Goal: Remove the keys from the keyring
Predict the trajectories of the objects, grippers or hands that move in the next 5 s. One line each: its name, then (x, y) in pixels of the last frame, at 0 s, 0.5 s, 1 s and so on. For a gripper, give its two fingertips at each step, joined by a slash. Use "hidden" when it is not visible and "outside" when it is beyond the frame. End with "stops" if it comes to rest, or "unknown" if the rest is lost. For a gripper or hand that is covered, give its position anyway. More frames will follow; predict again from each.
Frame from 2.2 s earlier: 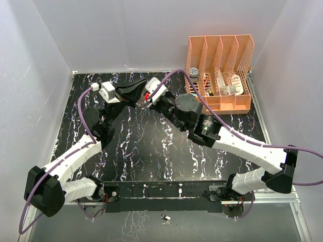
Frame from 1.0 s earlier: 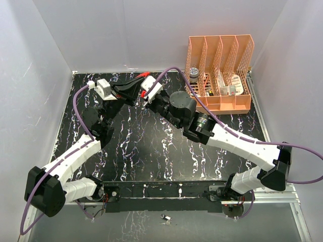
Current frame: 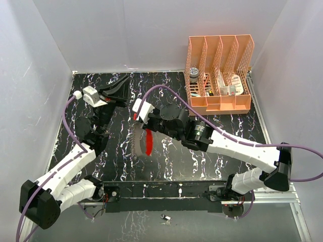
metal keyring holder with red handle: (142, 140) (142, 135) (144, 130) (148, 125) (153, 119) (154, 120) (155, 119) (156, 119) (157, 119) (150, 115) (147, 117)
robot's left gripper: (128, 75)/(130, 76) (130, 80)/(133, 82) (143, 93)/(145, 95) (140, 98)/(143, 102) (145, 102)/(148, 106) (148, 105)/(150, 109) (151, 103)/(153, 107) (154, 103)/(155, 104) (153, 98)/(154, 99) (150, 92)/(151, 93) (146, 87)/(146, 88)
robot's right gripper: (140, 115)/(140, 114) (145, 110)/(146, 109) (146, 110)/(147, 109) (148, 108)/(149, 107) (149, 107)/(150, 106) (149, 106)/(150, 105) (150, 105)/(151, 104) (154, 102)/(154, 102) (153, 102)/(154, 101) (152, 103)/(153, 102) (145, 111)/(145, 110)

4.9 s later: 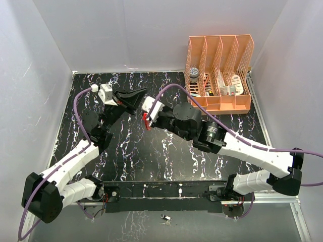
metal keyring holder with red handle: (146, 117) (148, 117) (151, 124) (155, 115) (156, 123) hidden hidden (155, 126) (153, 127) (149, 129) (148, 129)
robot's left gripper: (147, 88)/(147, 89) (144, 89)/(145, 89) (142, 92)/(145, 94) (146, 97)/(149, 100) (145, 96)/(148, 100) (141, 95)/(144, 99) (137, 97)/(141, 101) (140, 104)/(144, 109) (136, 111)/(140, 116) (137, 114)/(140, 118) (134, 111)/(137, 116)
robot's right gripper: (147, 108)/(147, 107) (145, 110)/(146, 109) (149, 108)/(150, 107) (153, 106)/(153, 105) (152, 110)/(152, 109) (148, 114)/(148, 113) stops

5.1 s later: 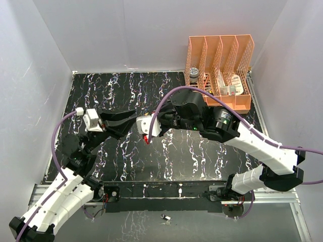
metal keyring holder with red handle: (148, 129) hidden hidden hidden hidden (147, 129) hidden hidden (166, 135) hidden hidden
key with yellow head: (147, 115) (148, 114) (148, 114) (148, 114) (148, 114) (148, 113) (148, 113) (149, 112) (151, 111) (151, 109) (152, 107)
robot's left gripper: (136, 110)/(139, 115) (139, 109)/(142, 114) (143, 110)/(145, 114) (144, 112)/(145, 116) (145, 112)/(146, 115) (147, 110)/(148, 114) (148, 113)/(149, 117) (150, 111)/(151, 113) (151, 110)/(151, 111) (147, 108)/(147, 109) (145, 99)/(145, 99)
robot's right gripper: (148, 113)/(147, 112) (149, 113)/(149, 112) (148, 113)/(148, 112) (148, 113)/(148, 111) (148, 113)/(148, 111) (147, 112)/(147, 110) (147, 112)/(146, 111) (148, 111)/(148, 110) (150, 109)/(150, 108) (150, 106)/(150, 105) (151, 105)/(151, 104)

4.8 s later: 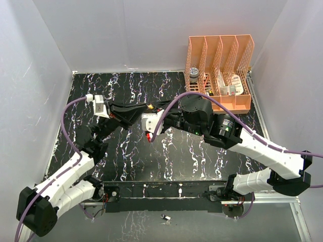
metal keyring holder with red handle: hidden hidden (148, 126) hidden hidden hidden hidden hidden hidden (151, 105) (148, 105)
robot's left gripper: (146, 104)/(146, 105) (147, 98)/(147, 99) (141, 96)/(143, 100) (148, 102)/(150, 107) (151, 102)/(152, 106) (153, 103)/(154, 108) (156, 104)/(156, 105) (154, 101)/(154, 101) (148, 95)/(148, 96) (147, 91)/(147, 92) (144, 87)/(145, 88)
robot's right gripper: (151, 105)/(151, 104) (151, 102)/(151, 101) (151, 102)/(151, 101) (151, 102)/(151, 101) (151, 103)/(151, 102) (150, 103)/(150, 102) (152, 102)/(152, 101) (152, 100)/(152, 99) (151, 100)/(152, 99) (151, 99)/(151, 97) (147, 108)/(147, 107)

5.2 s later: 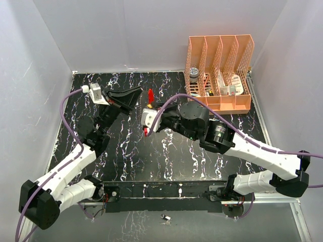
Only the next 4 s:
metal keyring holder with red handle: (146, 105) (142, 115) (142, 123) (141, 123) (140, 121) stops
key with yellow head: (150, 107) hidden hidden hidden hidden hidden (162, 109) stops
robot's left gripper: (142, 87)/(142, 87) (137, 101)/(138, 101) (133, 109)/(133, 109) (129, 112)/(130, 112) (130, 107)/(130, 107) (130, 109)/(133, 108) (121, 105)/(135, 104) (114, 99)/(129, 97) (103, 96)/(120, 92)
robot's right gripper: (150, 104)/(151, 103) (168, 80)/(169, 80) (168, 92)/(169, 92) (164, 100)/(164, 100) (165, 109)/(166, 108) (164, 114)/(168, 112) (164, 111)/(169, 109) (165, 95)/(172, 92) (174, 85)/(193, 80)

